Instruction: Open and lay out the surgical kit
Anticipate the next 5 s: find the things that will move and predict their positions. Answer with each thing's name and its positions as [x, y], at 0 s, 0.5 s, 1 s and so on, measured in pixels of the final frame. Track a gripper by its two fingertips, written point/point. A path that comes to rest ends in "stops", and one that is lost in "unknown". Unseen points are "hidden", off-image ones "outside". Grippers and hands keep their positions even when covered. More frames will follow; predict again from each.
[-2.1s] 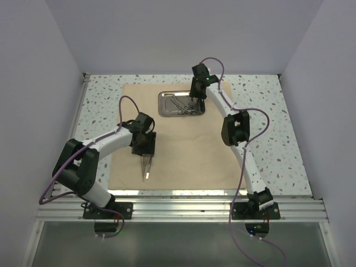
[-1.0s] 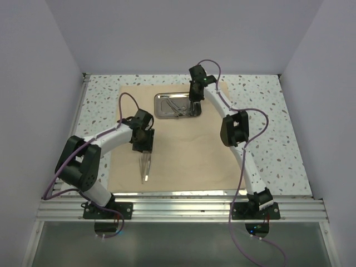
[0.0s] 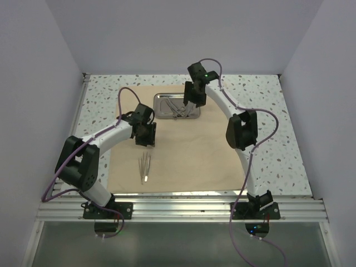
steel scalpel handle: [192, 107] [191, 107] [190, 108] [191, 110] [205, 124] [213, 146] [216, 162] stops
robot's left gripper: [147, 145]/[154, 145] [146, 147]/[153, 148] [144, 150]/[151, 150] [142, 149]/[149, 149] [140, 131]/[158, 132] [151, 112]/[168, 112] [163, 110]/[172, 108] [171, 107]/[177, 106] [174, 105]/[175, 105] [173, 105]/[173, 105] [166, 97]/[173, 96]
robot's right gripper: [186, 105]/[196, 107] [185, 112]/[193, 113] [188, 112]/[189, 112] [190, 113]/[190, 113] [200, 112]/[201, 112] [217, 165]/[218, 165] [206, 155]/[225, 155] [208, 151]/[228, 150] [206, 148]/[225, 146] [192, 116]/[211, 116] [186, 107]/[203, 107]

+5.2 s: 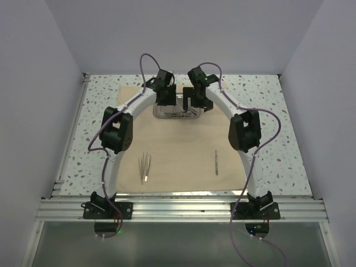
ring-handled steel forceps: [172, 109] [171, 109] [169, 109] [168, 108] [168, 108] [168, 108] [167, 110] [166, 113] stops
robot's left gripper: [167, 105]/[175, 104] [171, 105]/[176, 105] [167, 107]/[171, 108] [164, 112]/[169, 113] [165, 114]/[170, 115] [167, 115]/[170, 116] [167, 114]/[170, 115] [167, 115]/[169, 116] [155, 130]/[155, 130] [158, 121]/[166, 122] [161, 115]/[167, 116]
robot's right gripper: [187, 110]/[204, 111] [192, 111]/[210, 111] [199, 111]/[216, 112] [200, 112]/[218, 113] [201, 111]/[219, 113] [202, 112]/[220, 114] [204, 113]/[222, 114] [204, 114]/[223, 116] [205, 116]/[223, 118] [206, 117]/[224, 120] [207, 117]/[225, 120]

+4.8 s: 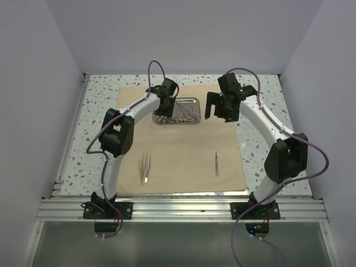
robot's left gripper: [161, 116]/[168, 117] [161, 117]/[167, 118] [161, 118]/[167, 119] [161, 119]/[166, 119] [162, 117]/[166, 118] [165, 104]/[166, 104] [159, 117]/[170, 118] [160, 118]/[167, 120] [164, 119]/[164, 119] [162, 114]/[170, 116] [165, 109]/[175, 111]

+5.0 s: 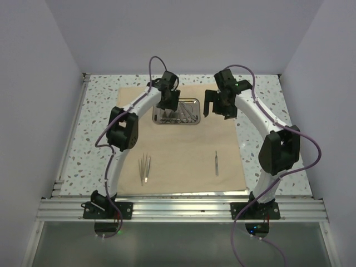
ring-handled steel forceps: [170, 113] [168, 113] [162, 112] [161, 112] [164, 110] [167, 115] [174, 149] [176, 166] stops
robot's left gripper: [165, 109]/[175, 111] [164, 103]/[172, 105] [159, 102]/[163, 103] [164, 102]/[164, 102] [166, 104]/[166, 104] [165, 93]/[165, 93] [173, 144]/[173, 144] [174, 128]/[186, 126] [169, 108]/[178, 107] [170, 105]/[176, 105] [171, 104]/[173, 104]
robot's right gripper: [206, 116]/[225, 118] [204, 113]/[222, 115] [203, 114]/[221, 116] [205, 113]/[223, 116] [205, 115]/[223, 117] [206, 114]/[224, 118] [204, 103]/[222, 107] [205, 115]/[223, 119] [210, 118]/[229, 121] [211, 119]/[229, 122] [213, 117]/[231, 120]

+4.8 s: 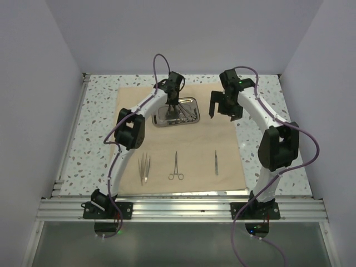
steel surgical scissors: [177, 113] [173, 114] [169, 114] [166, 107] [171, 141] [171, 166] [171, 171] stops
steel surgical scissors: [184, 112] [184, 112] [184, 112] [184, 112] [184, 112] [184, 112] [184, 112] [184, 112] [184, 112] [181, 113] [168, 113]
robot's left gripper: [170, 104]/[174, 104] [172, 104]/[172, 104] [171, 104]/[171, 104] [168, 94]/[168, 94] [172, 123]/[172, 123] [171, 151]/[175, 151] [172, 111]/[178, 110] [175, 108]/[180, 108] [178, 107]/[182, 106] [179, 106]/[182, 107] [163, 102]/[165, 103]
robot's right gripper: [212, 117]/[231, 120] [213, 117]/[231, 120] [212, 117]/[230, 120] [211, 115]/[229, 119] [212, 118]/[230, 122] [214, 128]/[232, 131] [214, 121]/[232, 125] [214, 117]/[233, 121] stops

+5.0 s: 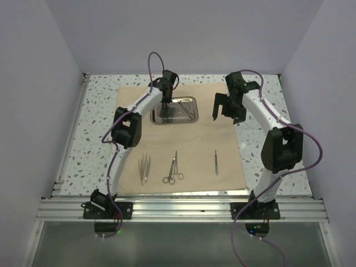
steel surgical scissors: [171, 171] [171, 171] [171, 171] [171, 171] [171, 171] [171, 171] [171, 171] [170, 176] stops
steel surgical scissors: [167, 113] [166, 113] [165, 113] [167, 115] [173, 134] [174, 150] [173, 164] [170, 164] stops
robot's left gripper: [163, 102]/[165, 103] [166, 103]/[167, 103] [168, 103]/[168, 103] [167, 94]/[167, 94] [165, 112]/[165, 112] [168, 137]/[168, 137] [169, 153]/[169, 153] [167, 159]/[167, 159] [160, 126]/[176, 131] [135, 106]/[153, 105] [132, 108]/[149, 106]
robot's right gripper: [215, 119]/[233, 123] [215, 120]/[233, 123] [215, 120]/[233, 123] [214, 118]/[233, 122] [215, 119]/[234, 123] [217, 126]/[235, 130] [217, 127]/[236, 131] [216, 124]/[234, 129] [199, 104]/[215, 107] [185, 109]/[198, 110] [184, 112]/[196, 112]

